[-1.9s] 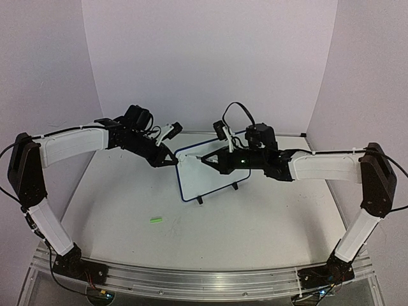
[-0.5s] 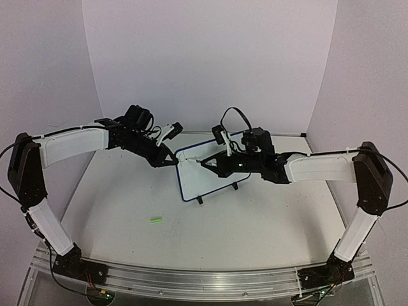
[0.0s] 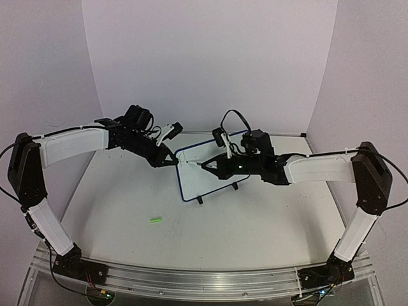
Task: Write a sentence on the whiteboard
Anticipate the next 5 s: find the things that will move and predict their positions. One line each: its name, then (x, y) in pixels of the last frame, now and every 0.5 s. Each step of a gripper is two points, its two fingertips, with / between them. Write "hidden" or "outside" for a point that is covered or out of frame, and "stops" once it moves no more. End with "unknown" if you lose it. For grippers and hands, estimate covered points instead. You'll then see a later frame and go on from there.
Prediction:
white marker pen: (202, 164) (204, 170) (210, 161) (208, 160) (205, 160) (205, 163) (206, 162) (207, 162) (207, 161) (207, 159) (209, 156)
right gripper: (201, 166)/(202, 163) (203, 172)/(204, 169) (210, 163)/(210, 159) (207, 162)/(208, 158) (205, 162)/(205, 159) (204, 164)/(205, 161) (206, 164)/(207, 161) (207, 164)/(207, 161) (206, 163)/(207, 159) (206, 161)/(207, 158) (208, 158)/(209, 155)

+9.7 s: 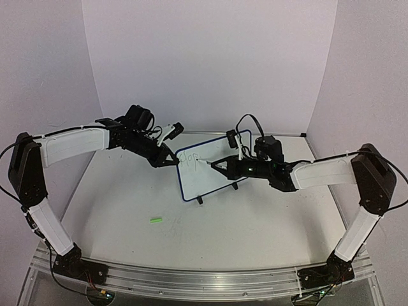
white marker pen: (212, 164) (210, 166) (215, 159) (214, 159) (214, 159) (217, 158) (217, 156) (215, 156) (215, 159) (215, 163) (217, 164)
right gripper: (211, 166)/(212, 163) (210, 168)/(211, 165) (215, 161)/(215, 158) (214, 161)/(214, 158) (214, 162)/(215, 159) (217, 160)/(217, 157) (217, 158)/(217, 155) (215, 159)/(215, 155) (215, 162)/(215, 159) (215, 165)/(216, 162) (216, 166)/(217, 163)

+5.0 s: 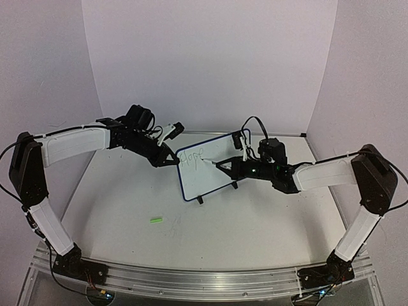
white marker pen: (217, 164) (219, 164) (222, 162) (231, 159) (232, 154) (232, 148) (230, 146) (229, 151) (229, 163) (229, 163) (231, 151)
right gripper: (216, 166)/(217, 163) (218, 166)/(219, 163) (221, 164)/(222, 161) (231, 162)/(231, 158) (232, 156)/(232, 153) (231, 150)/(232, 147) (230, 149)/(231, 146) (229, 153)/(230, 150) (229, 164)/(230, 161) (229, 165)/(229, 162) (231, 153)/(231, 150)

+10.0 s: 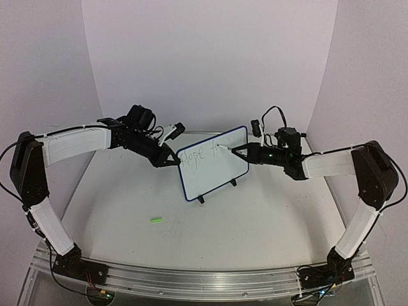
white marker pen: (232, 150) (233, 146) (234, 142) (234, 145) (234, 148) (235, 152) (235, 154) (235, 150) (235, 149) (237, 148) (249, 143)
right gripper: (231, 152)/(232, 149) (233, 148)/(233, 145) (234, 144)/(234, 141) (233, 147)/(234, 144) (233, 150)/(234, 147) (234, 154)/(235, 151) (234, 156)/(235, 152) (234, 152)/(235, 149) (235, 151)/(235, 148) (236, 150)/(237, 147) (248, 145)/(249, 142)

